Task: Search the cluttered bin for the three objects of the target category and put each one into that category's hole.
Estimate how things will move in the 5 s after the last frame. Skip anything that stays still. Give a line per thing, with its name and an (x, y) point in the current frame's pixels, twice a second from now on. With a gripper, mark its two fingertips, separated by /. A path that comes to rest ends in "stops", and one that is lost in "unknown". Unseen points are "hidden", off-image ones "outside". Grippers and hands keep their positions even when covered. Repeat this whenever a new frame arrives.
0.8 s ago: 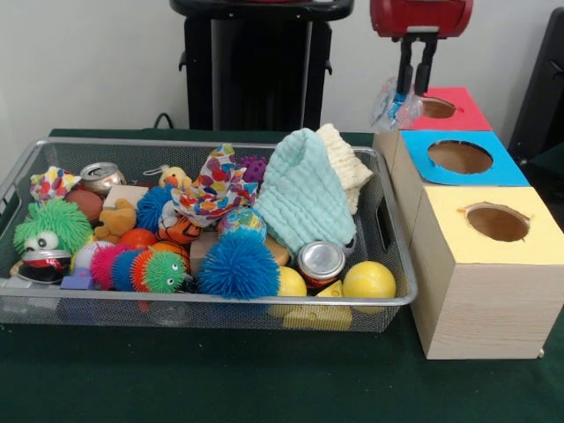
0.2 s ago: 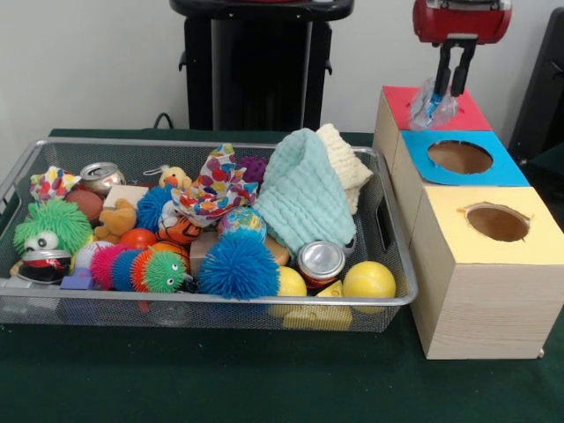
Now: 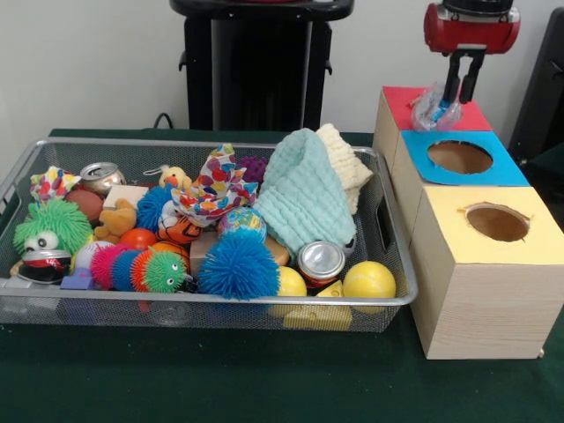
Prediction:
crushed clear plastic bottle: (436, 108) (440, 115) (443, 122) (451, 125) (465, 125) (473, 129) (465, 139) (457, 149) (454, 154) stops
red robot gripper with black fingers: (448, 102)/(464, 103) (453, 119)/(470, 121) (457, 130)/(474, 132) (466, 128)/(483, 130) (482, 127)/(500, 128) (490, 131)/(507, 133) (480, 141)/(497, 144) (471, 155)/(487, 158) (466, 163)/(483, 166) stops

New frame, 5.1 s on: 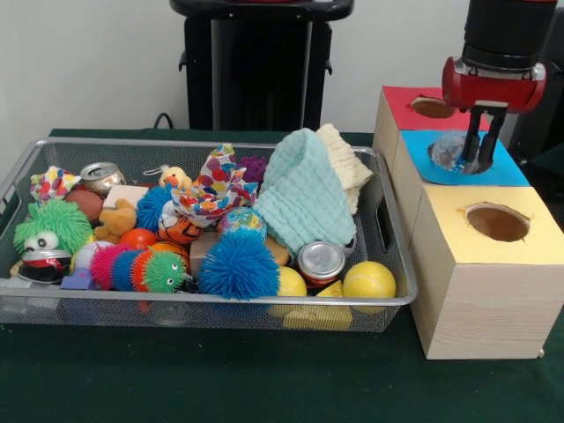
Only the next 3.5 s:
red robot gripper with black fingers: (467, 161)/(484, 164) (468, 153)/(486, 156) (461, 147)/(487, 151) (444, 143)/(495, 149) (419, 132)/(471, 138) (341, 110)/(393, 119) (228, 120)/(272, 133) (173, 135)/(221, 152)

